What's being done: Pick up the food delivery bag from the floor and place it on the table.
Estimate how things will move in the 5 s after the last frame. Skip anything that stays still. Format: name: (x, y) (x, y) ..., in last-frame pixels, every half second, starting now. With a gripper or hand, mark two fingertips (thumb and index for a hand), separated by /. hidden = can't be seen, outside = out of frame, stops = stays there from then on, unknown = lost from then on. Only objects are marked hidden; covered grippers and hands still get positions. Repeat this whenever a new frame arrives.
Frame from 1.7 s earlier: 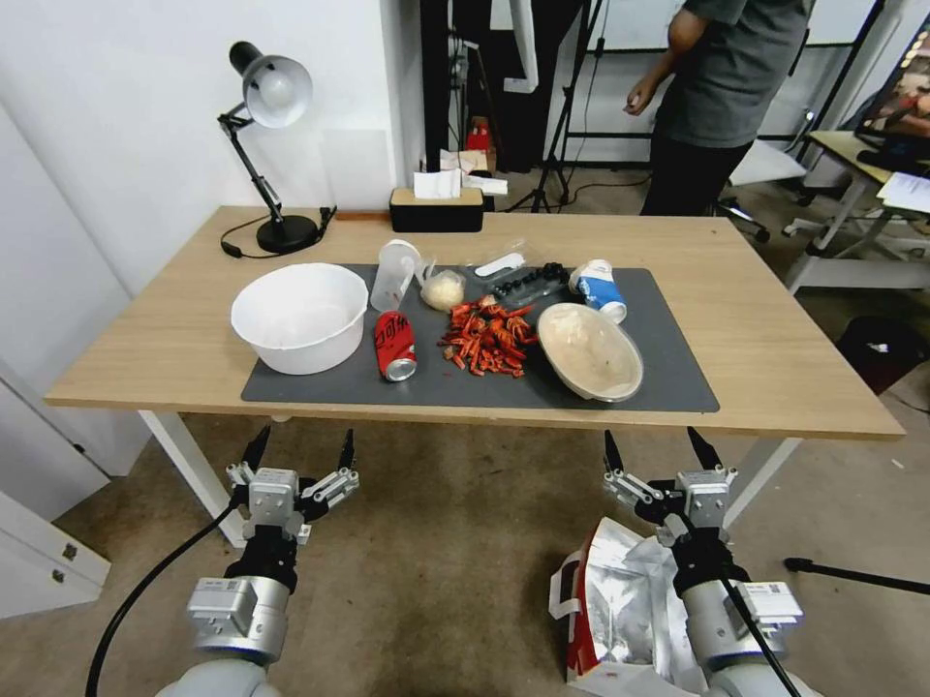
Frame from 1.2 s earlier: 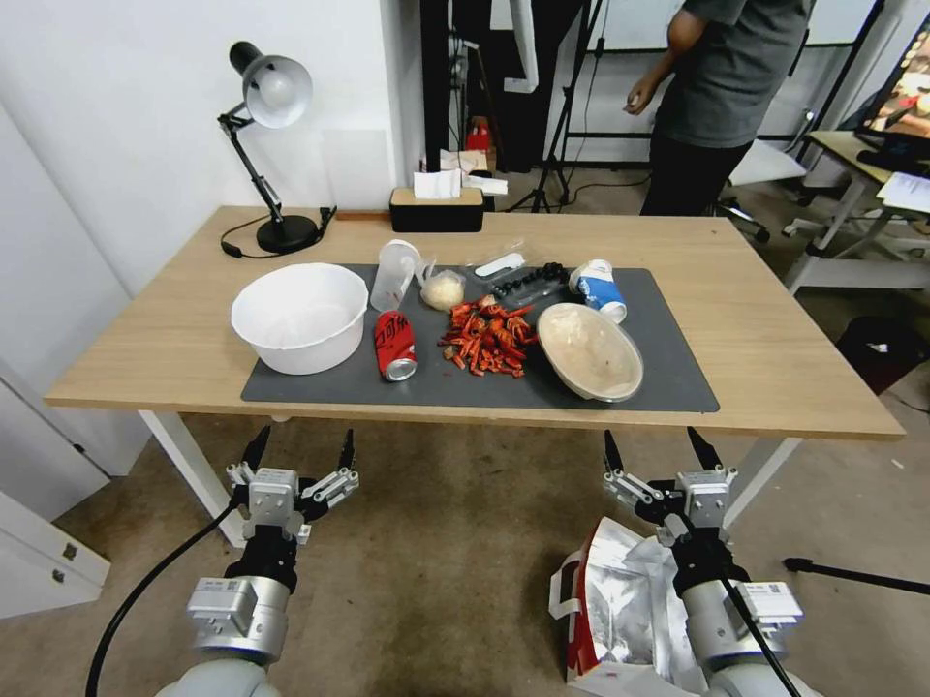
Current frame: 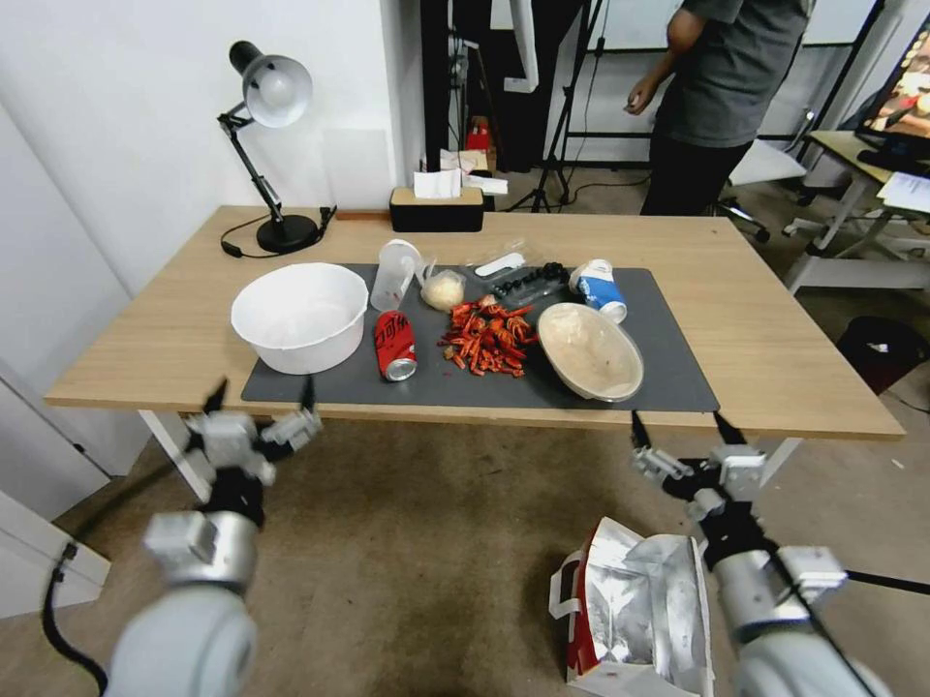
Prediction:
red and white food delivery bag: (636, 616) (636, 616) (636, 616) (636, 616) (638, 615) (642, 613) (645, 610) (647, 606) (650, 602) (653, 599) (655, 596)
human hand: (625, 109)/(634, 115) (625, 109)/(634, 115) (625, 109)/(634, 115) (625, 108)/(634, 114) (626, 103)/(635, 109) (629, 95)/(638, 101) (631, 87)/(640, 93) (633, 80)/(642, 86) (636, 73)/(645, 78) (637, 65)/(646, 71) (638, 58)/(648, 64)
robot's left gripper: (228, 378)/(309, 375) (199, 353)/(281, 346) (215, 390)/(294, 383) (224, 410)/(301, 403) (229, 416)/(306, 412) (233, 423)/(310, 420) (240, 425)/(315, 423) (242, 427)/(317, 425) stops
robot's right gripper: (713, 413)/(633, 412) (748, 383)/(670, 376) (744, 399)/(666, 393) (717, 410)/(642, 410) (714, 410)/(640, 411) (710, 412)/(637, 413) (704, 415)/(631, 416) (703, 417)/(631, 419) (701, 420)/(629, 422) stops

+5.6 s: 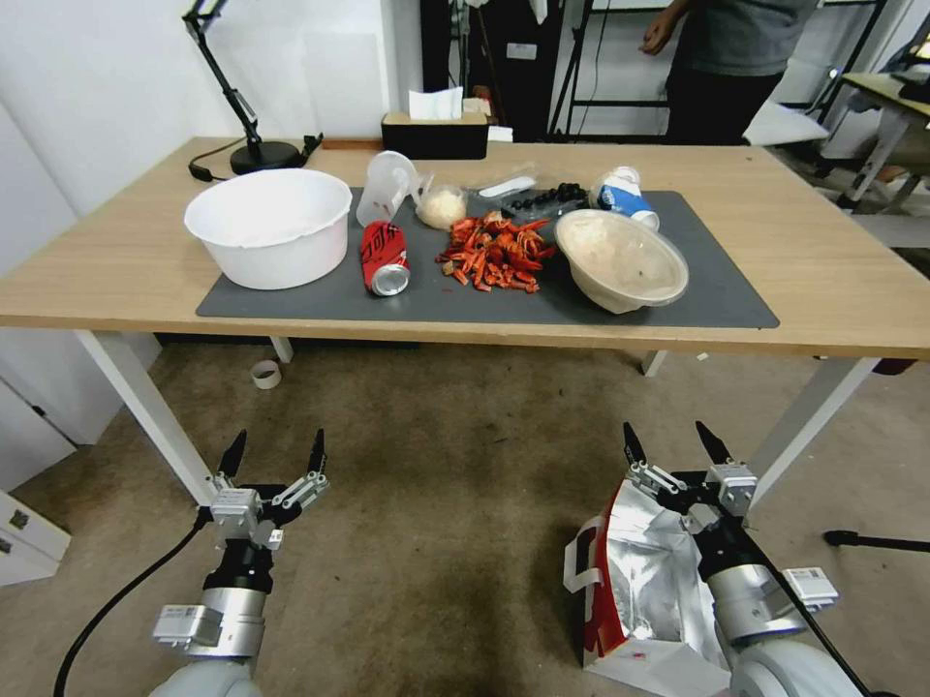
red and white food delivery bag: (658, 592) (662, 590) (666, 587) (670, 584) (676, 578) (682, 574) (689, 569) (696, 565) (703, 561) (711, 556) (711, 556)
human hand: (639, 49)/(650, 55) (641, 40)/(651, 46) (643, 31)/(652, 37) (645, 23)/(654, 29) (648, 16)/(657, 22) (654, 7)/(663, 13) outside outside outside outside outside

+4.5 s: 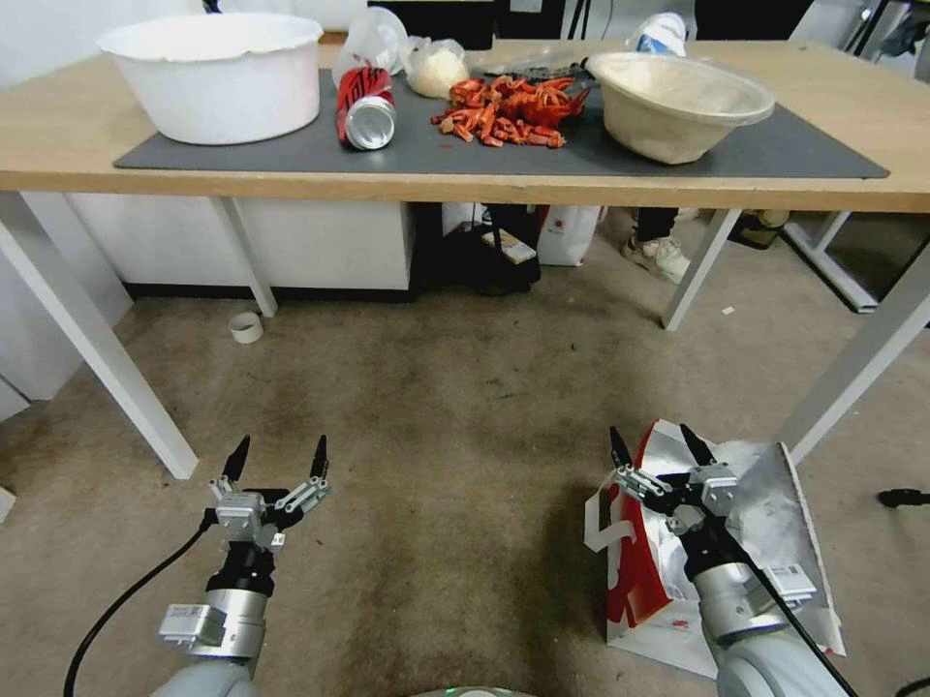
red and white food delivery bag: (711, 556) (711, 556) (711, 556) (711, 556) (711, 556) (711, 556) (710, 556) (703, 556) (673, 529) (624, 488) (621, 536)
robot's left gripper: (250, 437)/(323, 437) (249, 436)/(322, 435) (237, 434)/(314, 433) (238, 436)/(314, 433) (247, 441)/(322, 438) (252, 443)/(326, 441) (251, 444)/(325, 441) (246, 444)/(322, 441) (241, 443)/(318, 440) (228, 433)/(306, 429) (218, 419)/(298, 416)
robot's right gripper: (680, 426)/(612, 429) (697, 413)/(626, 415) (806, 450)/(721, 442) (858, 472)/(767, 469) (841, 509)/(758, 508) (820, 527)/(741, 524) (801, 528)/(749, 525) (771, 524)/(763, 523) (721, 487)/(721, 487) (635, 389)/(635, 389) (614, 441)/(613, 441)

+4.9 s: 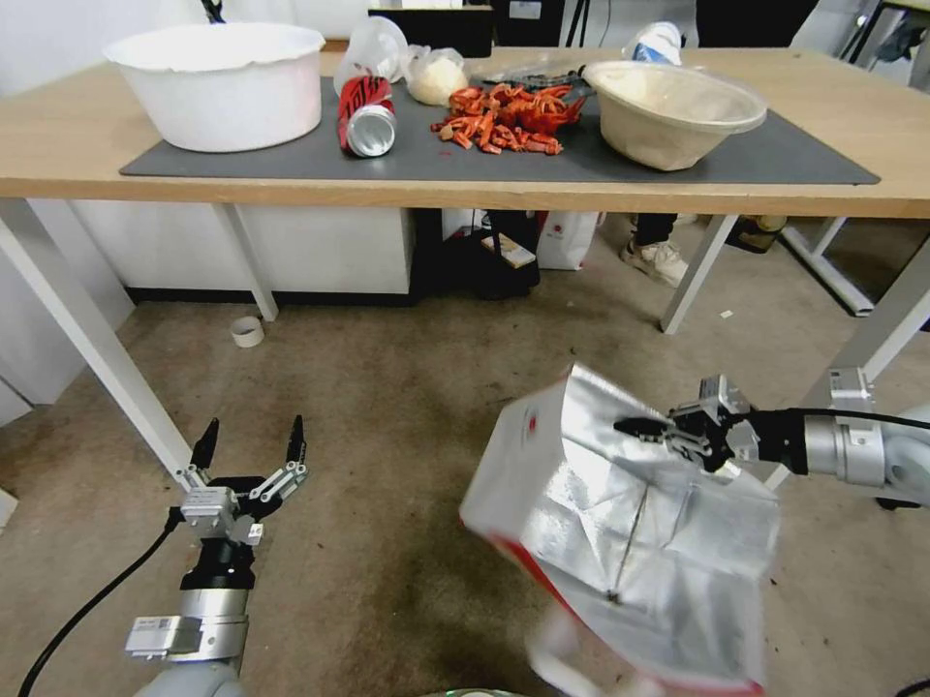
red and white food delivery bag: (622, 534) (616, 544) (610, 553) (607, 560) (608, 561) stops
human hand: outside outside outside outside outside (650, 1)/(658, 4) (640, 8)/(650, 14) (634, 16)/(643, 21) (630, 23)/(640, 29) (627, 33)/(637, 39) (625, 41)/(636, 47)
robot's right gripper: (618, 427)/(618, 427) (608, 450)/(608, 451) (606, 457)/(605, 457) (606, 458)/(606, 458) (605, 460)/(605, 460) (605, 463)/(605, 463) stops

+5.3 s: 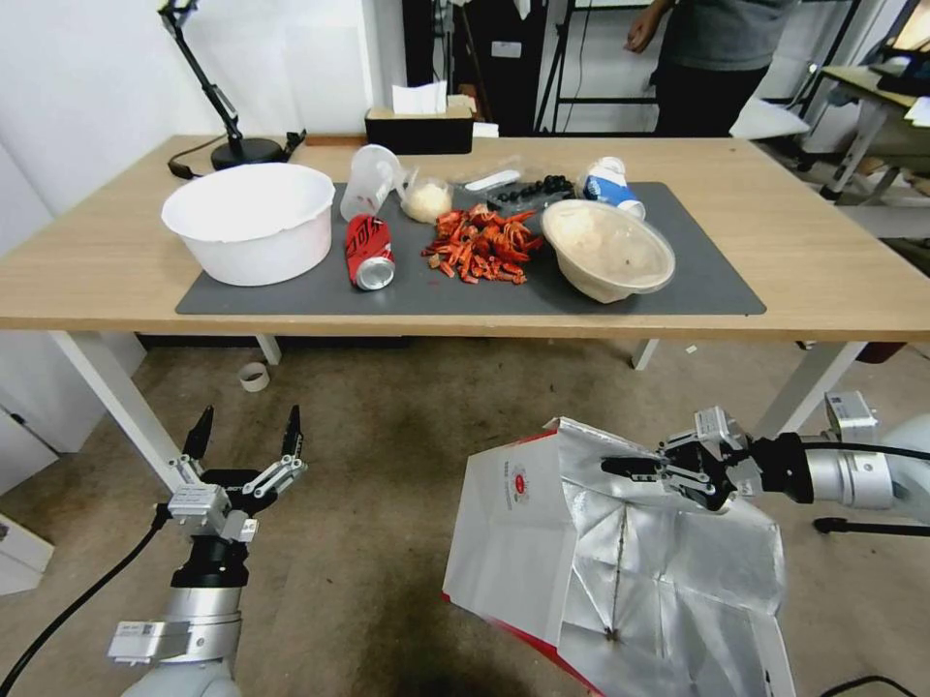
human hand: (625, 46)/(635, 52) (623, 54)/(634, 60) (620, 64)/(631, 70) (619, 71)/(628, 77) (617, 78)/(626, 84) (615, 86)/(624, 92) (613, 94)/(622, 100) (611, 102)/(619, 107) (609, 108)/(617, 112) stops

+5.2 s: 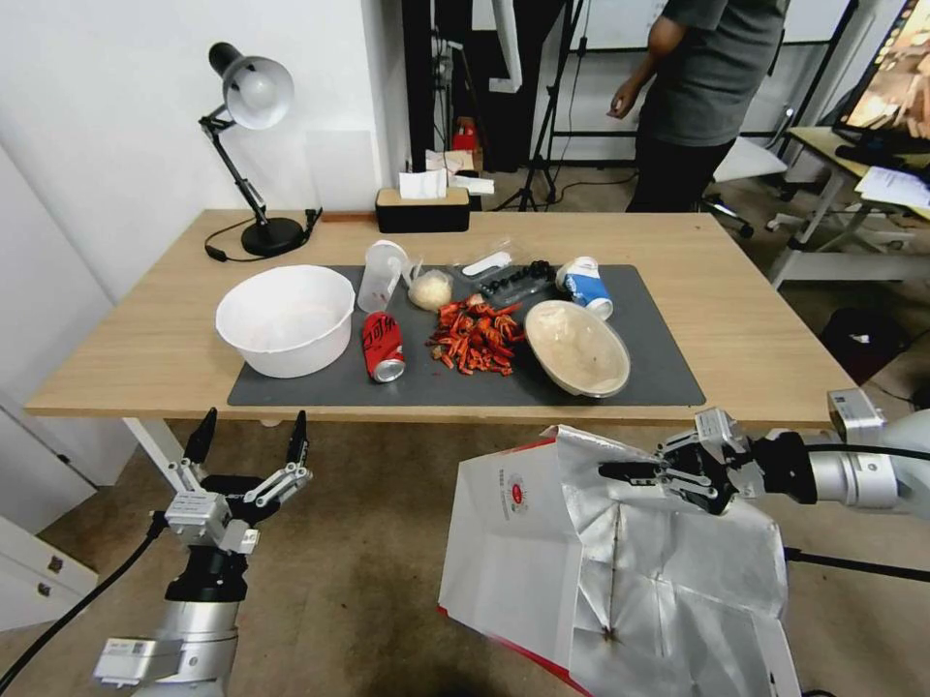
red and white food delivery bag: (612, 571) (592, 527) (558, 440) (577, 283) (712, 138) (813, 168) (791, 234) (766, 263) (745, 271) (726, 272) (715, 269)
robot's left gripper: (217, 412)/(302, 414) (206, 423)/(292, 425) (194, 439)/(281, 437) (193, 441)/(279, 437) (196, 443)/(282, 439) (198, 443)/(284, 440) (197, 447)/(284, 444) (195, 448)/(284, 444) stops
robot's right gripper: (605, 473)/(605, 473) (598, 435)/(598, 435) (607, 304)/(607, 304) (670, 116)/(670, 116) outside outside (900, 192)/(900, 191) (860, 222)/(859, 222) (824, 236)/(824, 236) (793, 229)/(792, 229) (771, 230)/(771, 230)

